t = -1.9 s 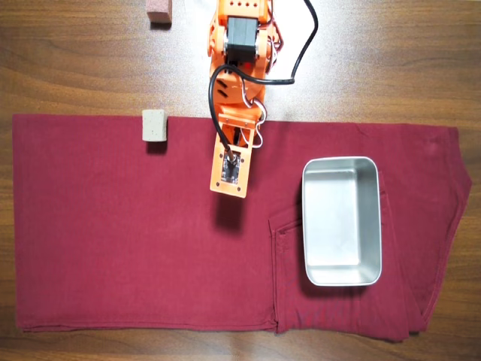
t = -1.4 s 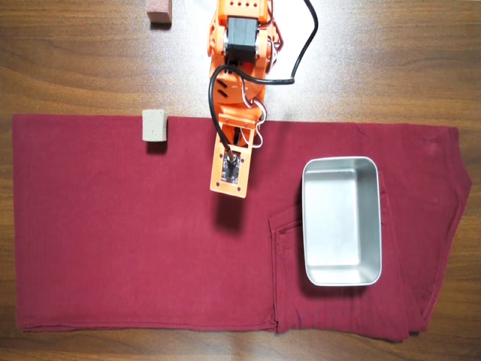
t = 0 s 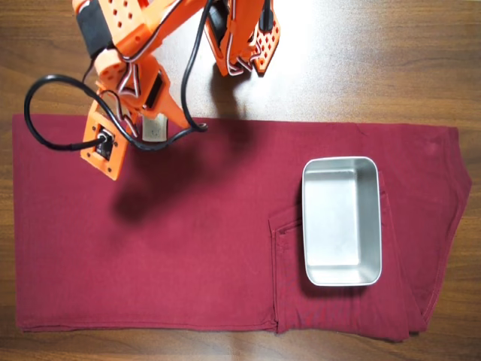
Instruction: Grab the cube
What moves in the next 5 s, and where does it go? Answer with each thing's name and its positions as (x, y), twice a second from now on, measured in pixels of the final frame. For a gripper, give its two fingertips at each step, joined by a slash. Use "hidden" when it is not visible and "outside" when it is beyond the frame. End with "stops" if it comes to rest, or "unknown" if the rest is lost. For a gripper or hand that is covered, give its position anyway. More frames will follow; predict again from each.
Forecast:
gray cube: (154, 126) hidden hidden hidden hidden hidden (340, 218) stops
orange robot gripper: (138, 133)/(186, 128) (133, 143)/(169, 146) (128, 153)/(153, 164) (337, 212)/(362, 206) (317, 245)/(355, 238) (270, 204)/(290, 201) (232, 171)/(237, 171) (231, 171)/(236, 171) (229, 170)/(234, 170) stops

